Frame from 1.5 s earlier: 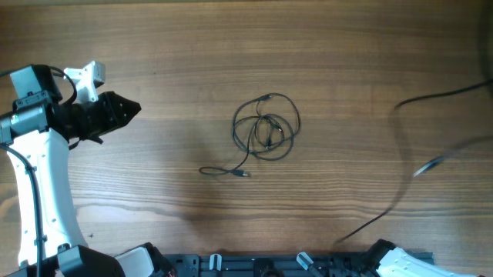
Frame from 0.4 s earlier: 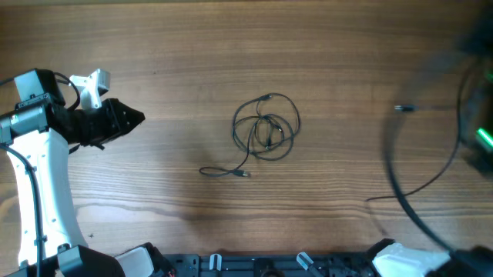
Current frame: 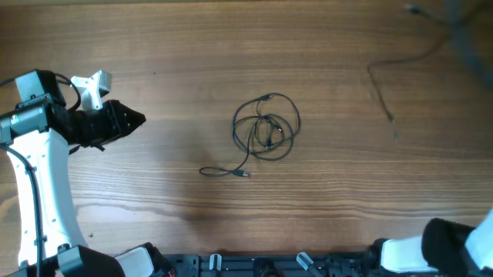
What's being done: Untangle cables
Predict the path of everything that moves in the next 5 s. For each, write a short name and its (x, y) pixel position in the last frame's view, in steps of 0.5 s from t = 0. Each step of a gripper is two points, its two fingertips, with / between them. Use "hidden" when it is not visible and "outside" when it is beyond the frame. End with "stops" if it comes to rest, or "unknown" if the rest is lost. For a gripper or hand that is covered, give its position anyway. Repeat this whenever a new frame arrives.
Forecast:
black USB cable: (414, 55) (421, 61) (428, 67) (435, 73) (442, 87) (449, 101) stops
robot's right gripper: outside outside outside outside outside outside (406, 54)/(441, 71) (388, 81)/(411, 89) (378, 66)/(403, 83) (376, 55)/(381, 86) (386, 65)/(388, 85)

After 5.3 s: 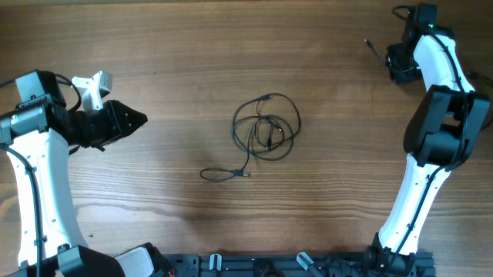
black USB cable: (451, 104) (453, 102) (459, 112) (465, 129) (472, 147) (462, 132) (459, 127) (459, 127) (459, 127) (459, 124) (457, 112)
thick black cable: (250, 142) (250, 142) (250, 142) (251, 142) (251, 143) (254, 151) stops
robot's left gripper: (143, 120)/(146, 118) (155, 119)/(159, 118) (167, 119)/(171, 118) stops
robot's right gripper: (395, 71)/(396, 75) (444, 94)/(444, 95) outside outside outside (445, 71)/(451, 100) (422, 93)/(433, 109) (416, 99)/(437, 126) (392, 116)/(419, 138) (449, 104)/(489, 132) (465, 151)/(483, 195)

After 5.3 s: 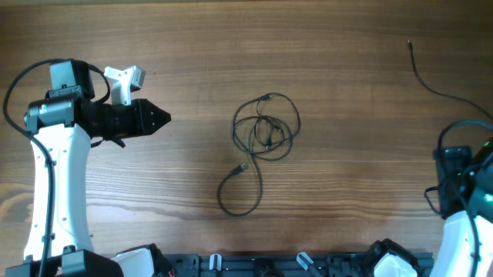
black USB cable: (456, 104) (451, 88) (451, 88) (450, 84) (447, 77) (445, 72) (450, 86) (457, 104) stops
robot's right gripper: (444, 156)/(450, 197) (459, 191)/(453, 229) (468, 193)/(453, 227) (470, 203)/(469, 203) outside outside outside/(485, 118) (432, 44)/(426, 55) (333, 89)/(330, 67) (327, 74)/(321, 51) outside

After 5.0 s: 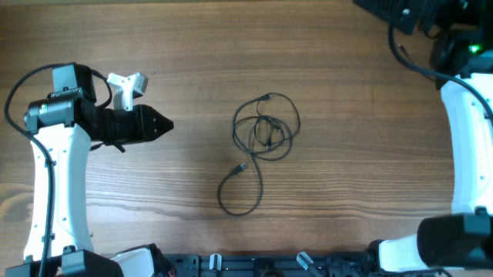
thin black cable: (272, 125) (272, 125) (272, 125) (272, 125) (272, 125) (271, 123) (274, 93) (298, 56) (333, 53) (334, 70) (390, 64)
thick black cable: (254, 152) (254, 152) (254, 152) (254, 152) (254, 152) (253, 150) (256, 143) (264, 139) (269, 139) stops
robot's right gripper: outside (345, 16)/(379, 25) (347, 110)/(385, 100) (286, 135)/(305, 106) (280, 158)/(287, 126) (276, 143)/(277, 141) (275, 84)/(275, 83) outside outside outside outside

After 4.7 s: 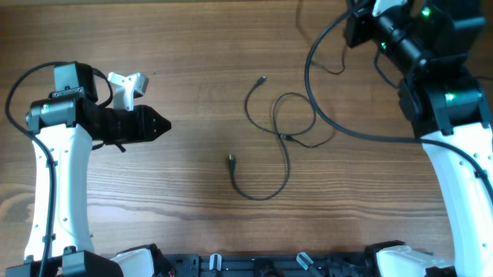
thin black cable: (322, 81) (449, 49) (478, 60) (481, 78) stops
robot's right gripper: outside outside outside outside outside (264, 80)/(282, 86) (280, 141)/(314, 129) (269, 141)/(296, 129) (261, 121)/(286, 123) (256, 115)/(278, 126) (294, 139)/(299, 139)

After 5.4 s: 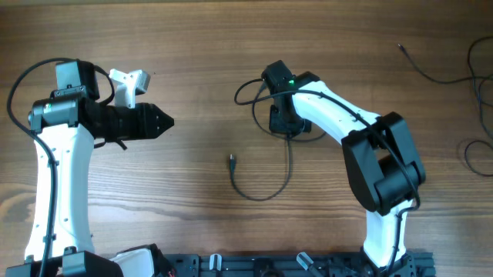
thick black cable: (277, 139) hidden hidden hidden (467, 112) stops
robot's left gripper: (164, 122)/(173, 122) (164, 122)/(173, 121) (164, 122)/(173, 121) (164, 122)/(173, 121) (164, 122)/(173, 121) (164, 122)/(173, 121) (165, 121)/(171, 120) (157, 122)/(163, 123) (147, 145)/(155, 148) (148, 161)/(157, 164) (149, 162)/(157, 165)
robot's right gripper: (288, 130)/(289, 130) outside outside outside outside (389, 50)/(423, 56) (346, 67)/(356, 67) (390, 83)/(413, 76) (422, 248)/(462, 233) outside outside

